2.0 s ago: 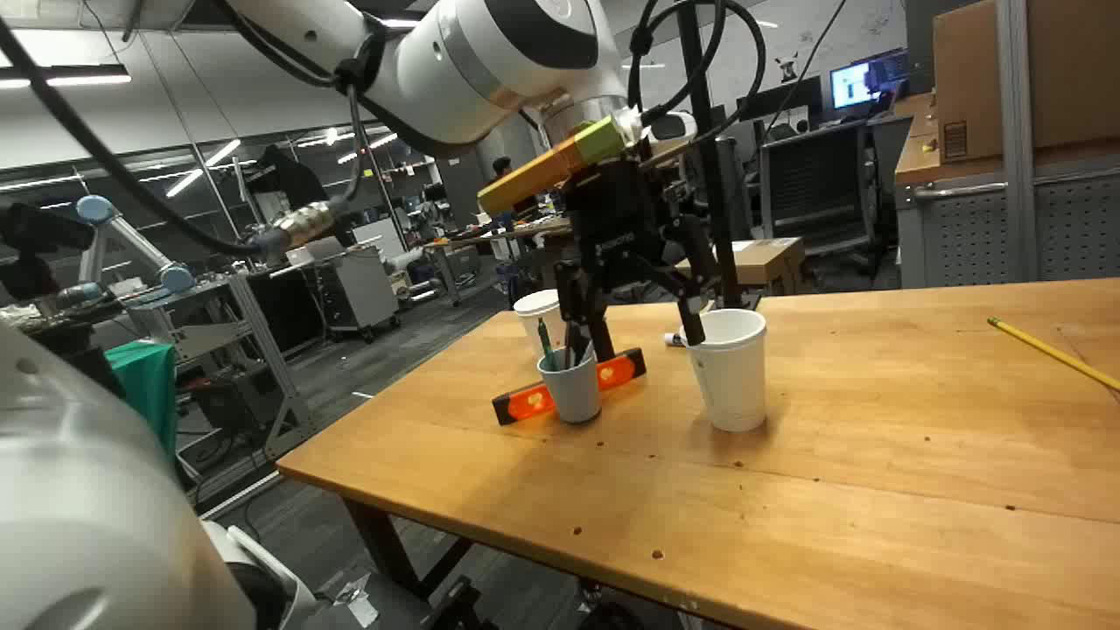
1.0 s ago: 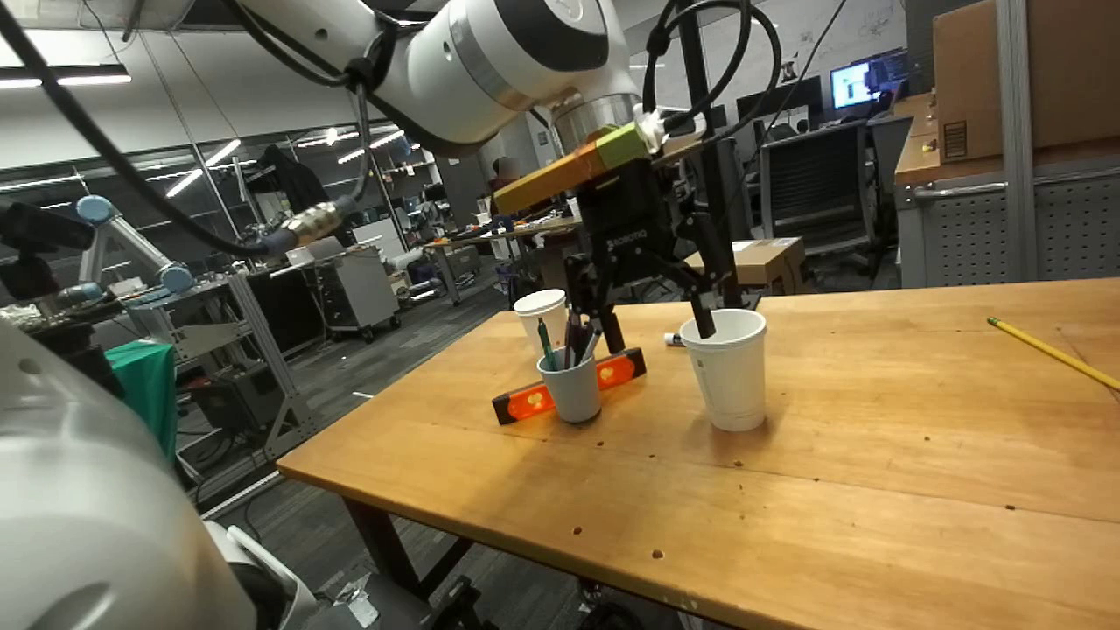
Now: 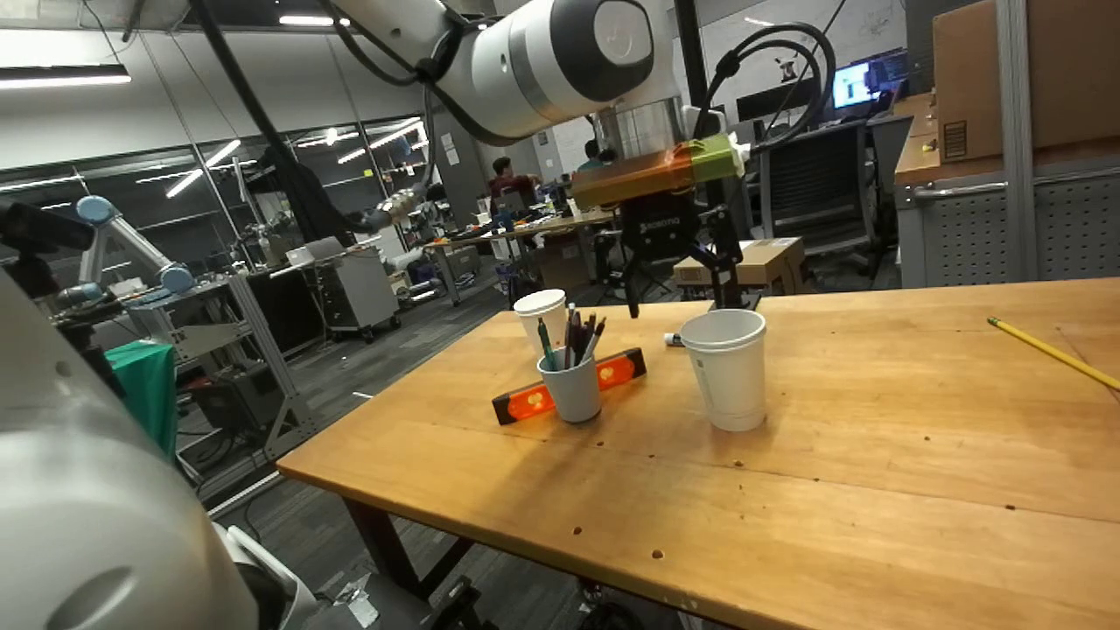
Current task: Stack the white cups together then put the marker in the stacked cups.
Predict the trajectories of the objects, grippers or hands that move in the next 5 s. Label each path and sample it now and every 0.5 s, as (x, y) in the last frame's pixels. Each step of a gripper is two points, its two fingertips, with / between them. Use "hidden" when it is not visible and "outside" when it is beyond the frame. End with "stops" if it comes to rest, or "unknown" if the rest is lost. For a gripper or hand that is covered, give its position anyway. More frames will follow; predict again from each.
white paper cup: (730, 371) (730, 371) (730, 371) (731, 370) (736, 368) (739, 358) (735, 322) (680, 275) (626, 255) (601, 228) (588, 207)
gripper: (718, 305)/(640, 317) (712, 321)/(637, 331) (720, 333)/(643, 342) (741, 350)/(663, 358) (733, 360)/(688, 365) (710, 363)/(705, 364) (706, 324)/(702, 325) (659, 281)/(655, 283) (604, 264)/(601, 266) (583, 235)/(580, 237) (571, 215)/(569, 217)

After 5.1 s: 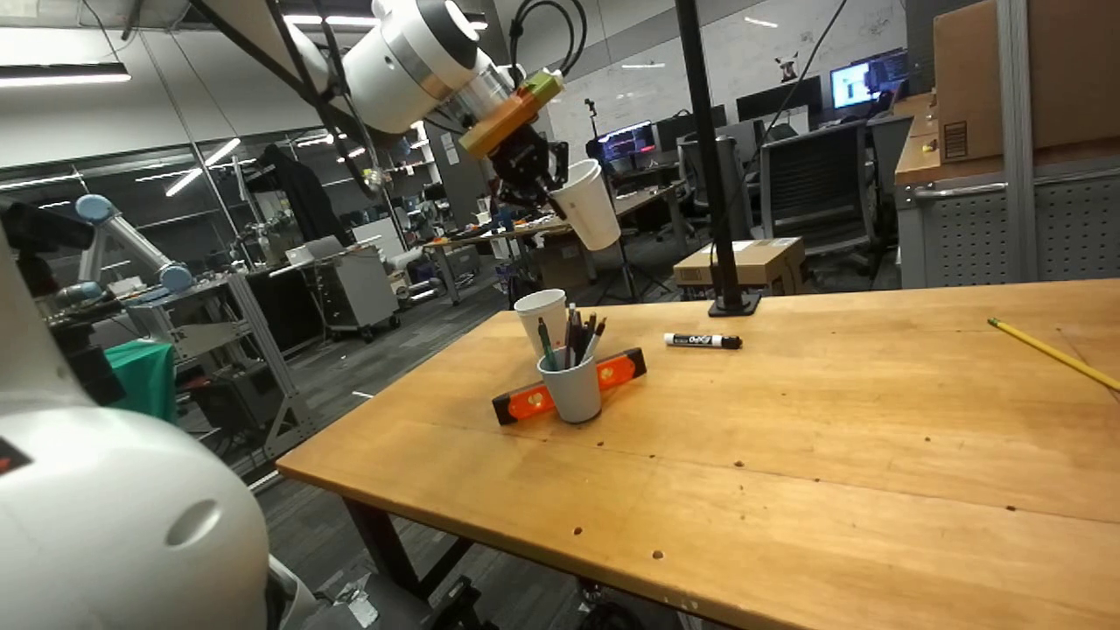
white paper cup: (586, 205) (550, 205) (525, 225) (512, 240) (502, 255) (519, 257) (540, 284) (546, 314) stops
gripper: (568, 214)/(565, 216) (530, 211)/(528, 213) (504, 228)/(502, 229) (477, 248)/(474, 249) (473, 259)/(471, 260) (501, 258)/(498, 259) (514, 261)/(511, 262) (527, 262)/(497, 275) (556, 250)/(508, 272) (606, 246)/(557, 267) (650, 261)/(600, 277)

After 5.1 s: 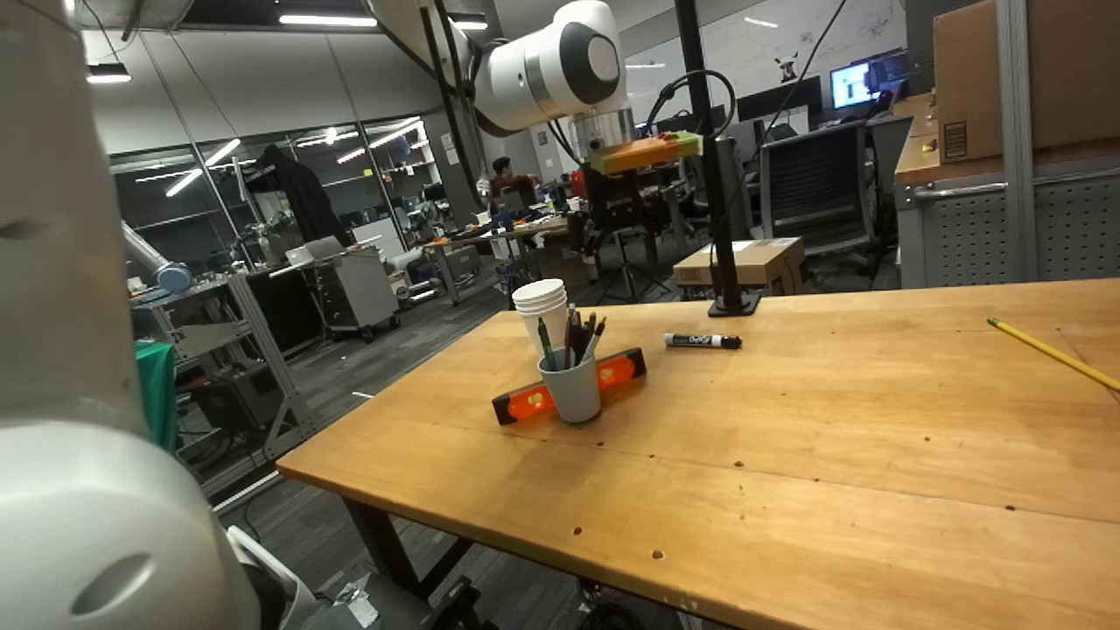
gripper: (652, 264)/(603, 280) (644, 288)/(602, 301) (645, 295)/(607, 311) (647, 318)/(609, 336) (656, 318)/(619, 341) (665, 317)/(630, 343) (688, 311)/(655, 339) (703, 300)/(672, 328) (719, 302)/(683, 328) (719, 314)/(677, 338) (716, 327)/(673, 350)

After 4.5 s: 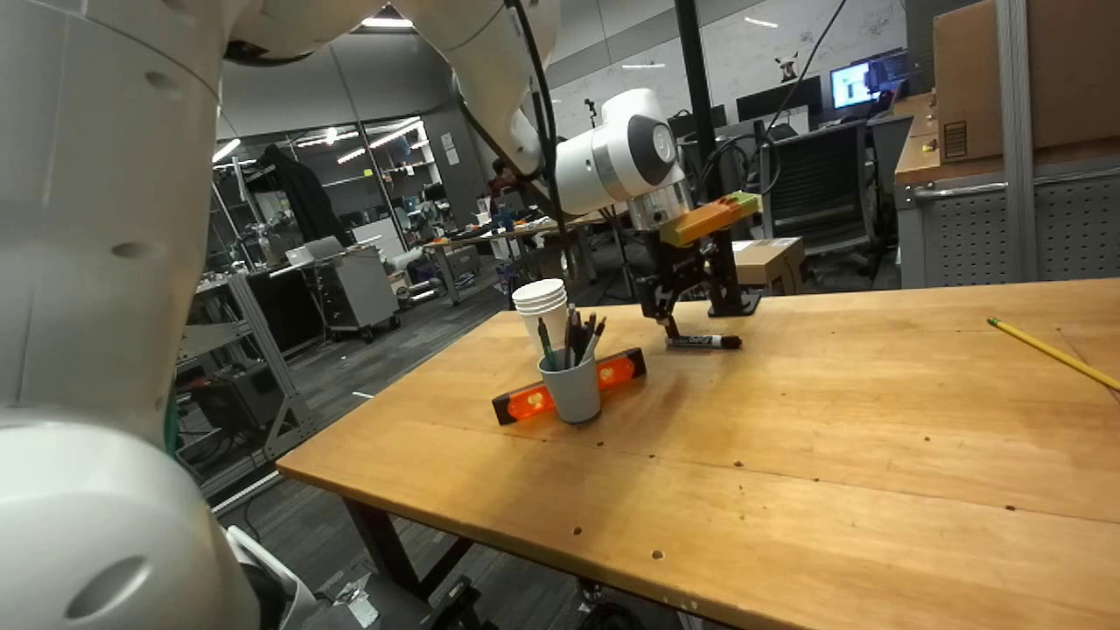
black Expo marker: (703, 341) (703, 341) (703, 340) (701, 329) (698, 317) (688, 291) (656, 247) (622, 236) (584, 233) (553, 234) (526, 238)
gripper: (719, 315)/(677, 338) (716, 329)/(673, 352) (714, 343)/(679, 360) (699, 348)/(689, 353) (700, 339)/(691, 344) (691, 290)/(682, 296) (665, 243)/(655, 249) (630, 241)/(620, 245) (593, 240)/(582, 242) (558, 235)/(547, 236) (528, 246)/(518, 246)

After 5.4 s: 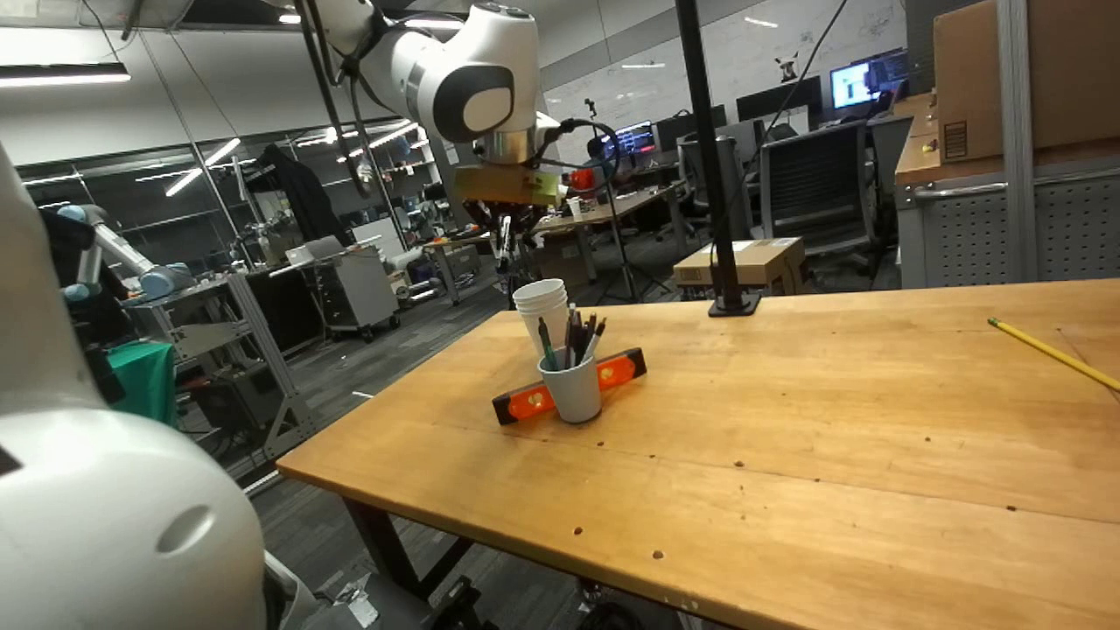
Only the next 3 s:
black Expo marker: (504, 241) (512, 255) (520, 268) (534, 301) (541, 319) stops
gripper: (512, 249)/(501, 248) (517, 249)/(506, 249) (525, 260)/(512, 261) (543, 260)/(501, 263) (577, 262)/(526, 265) stops

